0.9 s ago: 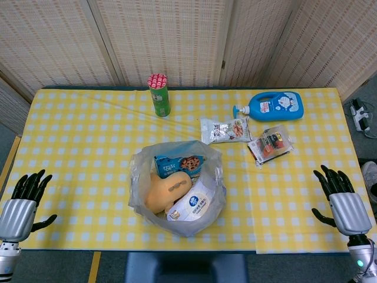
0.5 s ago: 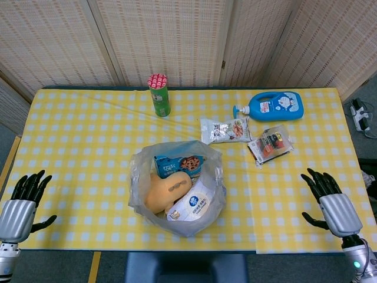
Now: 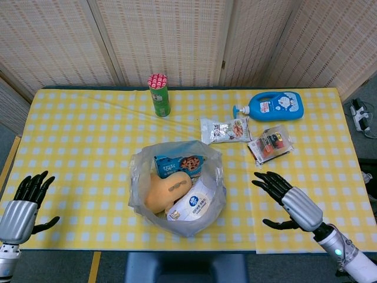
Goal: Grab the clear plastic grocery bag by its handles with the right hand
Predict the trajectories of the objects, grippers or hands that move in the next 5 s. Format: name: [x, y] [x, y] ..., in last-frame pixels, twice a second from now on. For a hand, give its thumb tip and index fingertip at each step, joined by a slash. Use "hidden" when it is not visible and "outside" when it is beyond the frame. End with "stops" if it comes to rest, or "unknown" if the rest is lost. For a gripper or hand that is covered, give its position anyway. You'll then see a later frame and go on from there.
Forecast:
left robot hand: [59, 218]/[54, 177] [56, 217]/[50, 176] [53, 217]/[45, 175] [51, 217]/[42, 175] [49, 218]/[40, 176] [47, 218]/[37, 176] [44, 218]/[33, 175] stops
right robot hand: [263, 221]/[252, 182] [238, 223]/[221, 184] [213, 225]/[191, 185] [193, 224]/[169, 185] [176, 223]/[152, 183] [163, 223]/[138, 183] [152, 225]/[127, 183] [141, 225]/[118, 175] [140, 212]/[119, 155] [141, 188]/[126, 144] [150, 168]/[144, 162]

